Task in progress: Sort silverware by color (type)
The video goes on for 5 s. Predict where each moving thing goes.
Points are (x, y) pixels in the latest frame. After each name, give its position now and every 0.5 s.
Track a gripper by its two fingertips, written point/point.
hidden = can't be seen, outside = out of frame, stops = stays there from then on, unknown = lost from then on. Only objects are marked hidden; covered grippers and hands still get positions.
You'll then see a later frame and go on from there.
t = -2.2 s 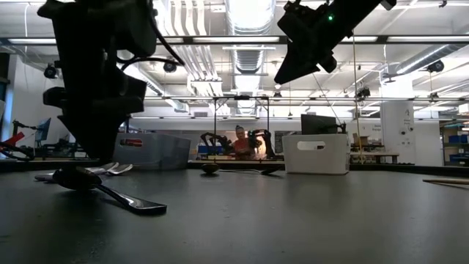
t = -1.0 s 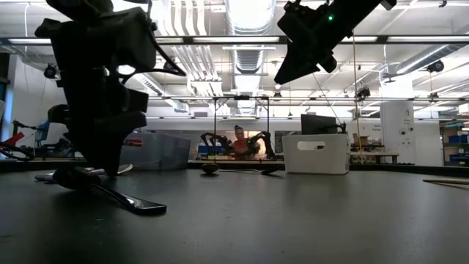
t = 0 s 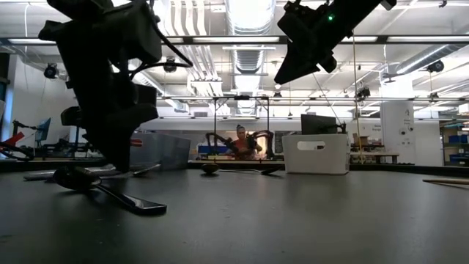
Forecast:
silver spoon: (105, 173) (106, 173) (107, 173) (107, 173) (107, 173) (107, 173) (108, 174) (113, 171) (124, 152) (114, 103) (53, 36)
left gripper: (125, 173)/(122, 170) (128, 169)/(125, 166) (127, 149)/(123, 147) (122, 148)/(123, 145) (121, 164)/(125, 159) (122, 172)/(126, 167) (123, 175)/(127, 172) (127, 175)/(131, 172) (139, 156)/(142, 154) (132, 108)/(137, 106) (63, 44)/(68, 41)

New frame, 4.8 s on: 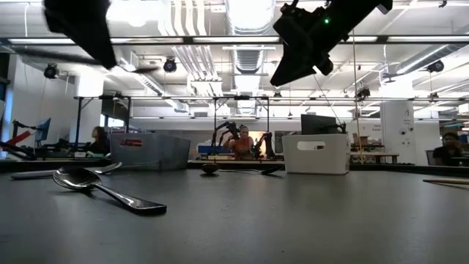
silver spoon: (89, 61) (18, 12) hidden hidden hidden hidden hidden hidden hidden hidden hidden
left gripper: (109, 70)/(114, 66) (17, 19)/(21, 15) outside outside outside outside outside outside outside outside outside
right gripper: (275, 87)/(270, 82) (270, 81)/(265, 76) (265, 75)/(261, 71) stops

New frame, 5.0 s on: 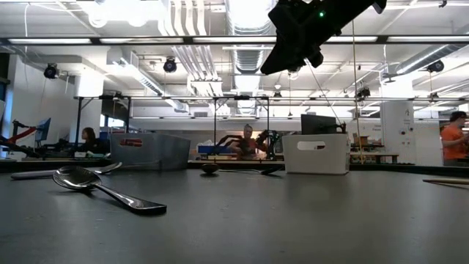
left gripper: outside outside outside outside outside (90, 35)/(94, 31) (113, 26)/(117, 22) (143, 22)/(146, 18) (171, 14)/(172, 9) (175, 15)/(176, 10) (179, 21)/(179, 16)
right gripper: (265, 75)/(260, 70) (265, 75)/(260, 70) (265, 75)/(260, 70) (267, 76)/(262, 71) (269, 77)/(264, 71) (273, 78)/(267, 71) (295, 85)/(288, 76) (358, 122)/(349, 115) (426, 135)/(417, 129) (468, 158)/(468, 149) (468, 173)/(468, 165)

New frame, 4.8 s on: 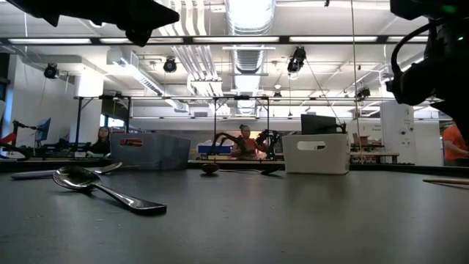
gold spoon: (457, 183) (457, 183) (457, 183) (446, 175) (416, 157) (387, 139) (330, 86) (267, 25) (255, 12) (256, 12) (252, 12)
left gripper: (178, 20)/(179, 15) (179, 23)/(180, 17) (180, 25)/(181, 20) (182, 26)/(183, 21) (184, 22)/(184, 17) (186, 19)/(186, 14) (198, 11)/(198, 8) (213, 2)/(211, 1) (226, 0)/(224, 0) (239, 0)/(236, 0) (242, 0)/(239, 0)
right gripper: (468, 170)/(468, 161) (468, 178)/(468, 171) (468, 186)/(468, 181) (452, 182)/(452, 178) (411, 161)/(409, 157) (370, 140)/(365, 136) (315, 81)/(311, 79) (257, 14)/(255, 13) (247, 0)/(244, 0) stops

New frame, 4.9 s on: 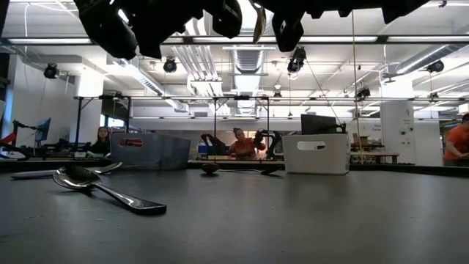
gold spoon: (256, 12) (235, 8) (214, 5) (203, 6) (200, 12) (197, 18) (197, 21) (197, 23) (199, 26) (208, 33) (228, 40)
left gripper: (247, 0)/(244, 0) (222, 0)/(219, 0) (197, 0)/(195, 0) (186, 0)/(184, 0) (184, 0)/(182, 0) (182, 0)/(180, 0) (182, 0)/(181, 0) (182, 0)/(182, 0) (184, 1)/(184, 0) (190, 16)/(189, 6) (187, 44)/(187, 30)
right gripper: (249, 0)/(246, 0) (249, 4)/(250, 3) (249, 7)/(254, 6) (238, 10)/(245, 10) (220, 12)/(229, 14) (202, 14)/(213, 18) (202, 29)/(216, 37) (200, 38)/(213, 45) (202, 46)/(209, 51) (218, 52)/(222, 58) (248, 56)/(253, 62)

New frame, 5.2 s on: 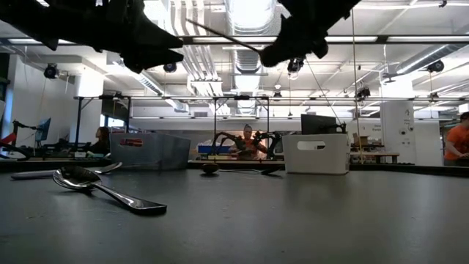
gold spoon: (237, 42) (241, 72) (236, 84) (231, 77) (230, 74) (227, 63) (215, 28) hidden hidden hidden hidden
left gripper: (184, 57)/(183, 43) (191, 57)/(188, 38) (209, 70)/(209, 53) (229, 92)/(234, 81) (230, 88)/(232, 81) (227, 78)/(228, 73) (209, 37)/(209, 33) (186, 0)/(185, 0) outside outside outside
right gripper: (263, 58)/(269, 63) (272, 74)/(279, 77) (267, 79)/(274, 80) (257, 73)/(265, 74) (256, 69)/(265, 70) (255, 66)/(265, 67) outside outside outside outside outside

